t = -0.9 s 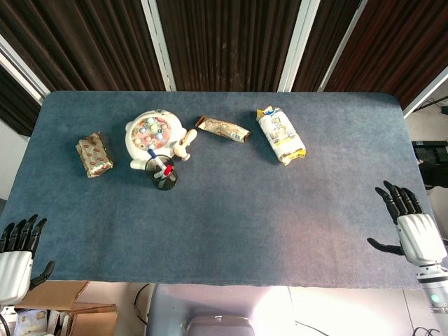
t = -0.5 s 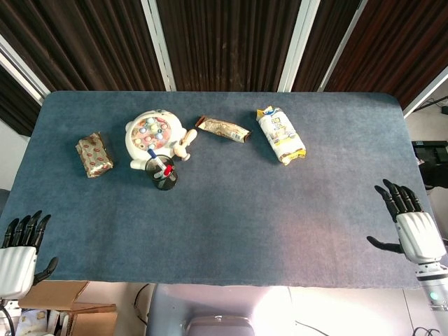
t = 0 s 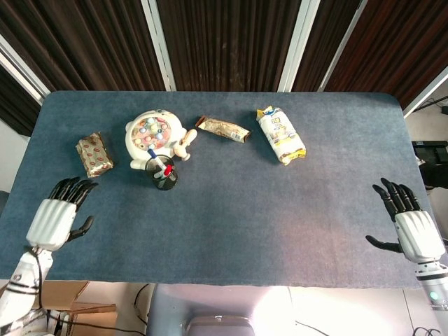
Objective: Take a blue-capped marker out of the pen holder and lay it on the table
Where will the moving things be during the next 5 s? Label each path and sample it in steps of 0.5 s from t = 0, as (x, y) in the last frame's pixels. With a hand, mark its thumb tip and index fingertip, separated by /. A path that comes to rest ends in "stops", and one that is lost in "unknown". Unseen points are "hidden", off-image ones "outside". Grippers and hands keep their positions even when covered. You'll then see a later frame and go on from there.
blue-capped white marker: (160, 164) (160, 164) (160, 164) (160, 164) (161, 164) (156, 163) (145, 164) (187, 177) (218, 182) (238, 179) (246, 171)
left robot hand: (92, 217)/(97, 184) (139, 173)/(148, 142) (151, 165)/(158, 142) (153, 160)/(157, 146) (154, 160)/(156, 150) (154, 161)/(155, 153) (147, 171)/(150, 159) (190, 184)/(195, 172) (207, 188)/(216, 161) (179, 187)/(185, 147) (131, 184)/(130, 140)

